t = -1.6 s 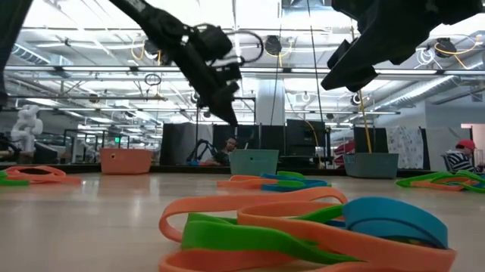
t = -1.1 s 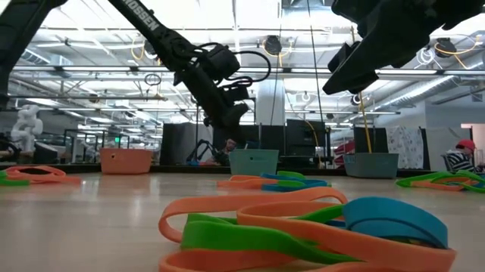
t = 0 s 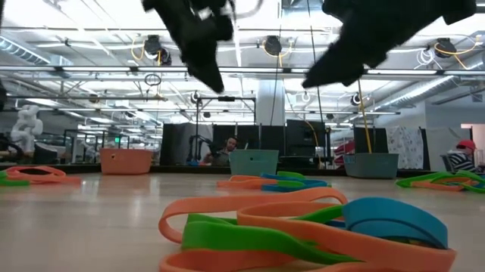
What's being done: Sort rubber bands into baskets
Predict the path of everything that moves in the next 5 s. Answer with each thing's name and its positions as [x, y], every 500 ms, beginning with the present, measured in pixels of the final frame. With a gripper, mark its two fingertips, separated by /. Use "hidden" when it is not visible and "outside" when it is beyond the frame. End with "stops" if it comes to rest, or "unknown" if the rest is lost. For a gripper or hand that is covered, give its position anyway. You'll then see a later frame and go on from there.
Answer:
blue rubber band: hidden hidden hidden hidden hidden hidden hidden hidden hidden [20, 51] [91, 47]
green rubber band: hidden hidden hidden hidden hidden hidden hidden hidden hidden [12, 171] [17, 180]
robot's left gripper: [220, 92]/[220, 89] [117, 43]/[106, 25] outside outside outside outside outside outside outside outside [78, 30]/[78, 30]
robot's right gripper: [304, 75]/[301, 83] [282, 49]/[284, 59] [277, 38]/[278, 49] [280, 42]/[280, 52] stops

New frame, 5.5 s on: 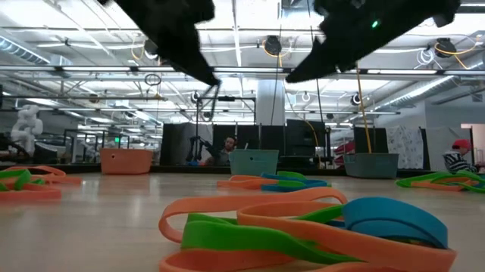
blue rubber band: [209, 101] [231, 118] [253, 135] hidden hidden hidden hidden hidden hidden hidden hidden
blue rubber band: [466, 178] [466, 178] [466, 178] [466, 178] [466, 178] [466, 178] [466, 178] [434, 165] [366, 110] [358, 78] [346, 65]
robot's left gripper: [218, 86]/[218, 86] [255, 122]/[255, 122] [257, 130]/[261, 126] [248, 132]/[254, 127] [252, 114]/[257, 110] [294, 69]/[298, 60] [295, 66]/[300, 57] [299, 77]/[303, 69] [327, 89]/[332, 81] [336, 76]/[339, 68] [338, 72]/[340, 64]
robot's right gripper: [288, 83]/[292, 83] [310, 116]/[316, 111] [310, 121]/[316, 115] [313, 129]/[317, 123] [404, 142]/[405, 140] [441, 173]/[443, 171] [446, 181]/[447, 179] [429, 164]/[429, 164] [354, 92]/[354, 92] [350, 62]/[350, 62] [338, 45]/[338, 45]

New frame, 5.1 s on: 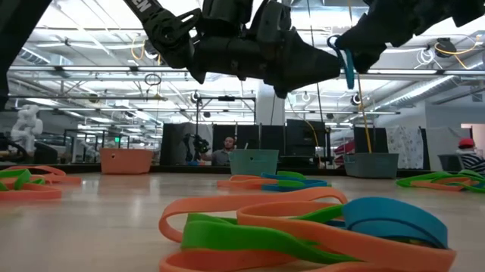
blue rubber band: [343, 62] [333, 71] [333, 72] [308, 88] [278, 115] [251, 144] hidden hidden hidden hidden hidden
robot's left gripper: [339, 70]/[341, 62] [340, 69]/[341, 61] [340, 69]/[340, 68] [322, 90]/[322, 89] [263, 120]/[263, 120] [249, 137]/[254, 135] [244, 137]/[251, 135] [232, 114]/[237, 108] [244, 107]/[243, 99] [250, 103]/[250, 95] [252, 100]/[253, 92]
robot's right gripper: [336, 46]/[336, 46] [324, 56]/[324, 56] [322, 56]/[321, 58] [336, 78]/[330, 85] [334, 95]/[331, 99] [330, 90]/[328, 95] [330, 90]/[328, 95] [343, 90]/[335, 99] [348, 134]/[332, 135] [329, 161]/[312, 158] [322, 187]/[309, 183]

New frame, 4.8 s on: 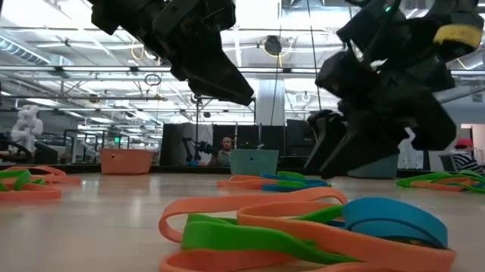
blue rubber band: [295, 186] [293, 184] [290, 141] [288, 111] [286, 104] [285, 105] [284, 106] [277, 107] [266, 108] [257, 109] hidden
robot's left gripper: [251, 101]/[251, 93] [252, 100]/[252, 92] [251, 100]/[252, 92] [254, 100]/[255, 94] [284, 92]/[284, 95] [291, 109]/[292, 118] [292, 111]/[293, 117] [293, 113]/[294, 113] [289, 109]/[289, 109] [255, 121]/[255, 121] [248, 122]/[248, 122]
robot's right gripper: [321, 176]/[308, 172] [316, 184]/[309, 182] [309, 158]/[308, 158] [302, 103]/[301, 103] [302, 103]/[302, 103] [302, 104]/[302, 104] [302, 105]/[302, 105] [302, 105]/[302, 105] [302, 118]/[297, 119] [308, 109]/[303, 109] [310, 113]/[310, 109]

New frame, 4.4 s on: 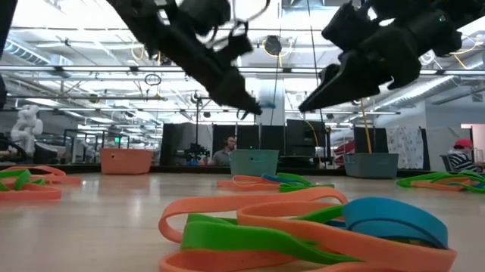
robot's left gripper: [260, 113]/[260, 113] [248, 123]/[248, 123] [250, 140]/[251, 140] [246, 140]/[255, 136] [236, 108]/[245, 102] [204, 91]/[208, 82] [231, 32]/[226, 13] [244, 63]/[240, 46] [250, 45]/[247, 23] [249, 48]/[245, 27] [249, 48]/[245, 27]
robot's right gripper: [308, 107]/[300, 110] [310, 113]/[310, 109] [308, 111]/[308, 106] [308, 112]/[307, 106] [314, 119]/[312, 112] [367, 115]/[366, 118] outside outside outside outside outside

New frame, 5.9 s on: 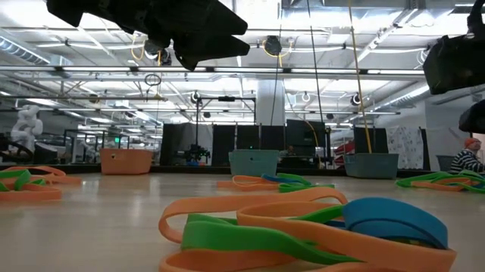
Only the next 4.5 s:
blue rubber band: hidden hidden hidden hidden hidden [353, 22] [336, 29] [322, 35] [319, 42] [316, 49]
robot's left gripper: [249, 48]/[245, 27] [249, 48]/[245, 27] [248, 51]/[244, 30] [247, 53]/[243, 33] [249, 53]/[246, 32] [305, 51]/[309, 21] [315, 58]/[319, 28] [317, 50]/[319, 18] [316, 49]/[318, 31] [317, 42]/[317, 42]
robot's right gripper: outside outside outside outside [472, 7]/[471, 7] outside outside [297, 17]/[297, 17] [295, 17]/[295, 17] [294, 22]/[294, 25]

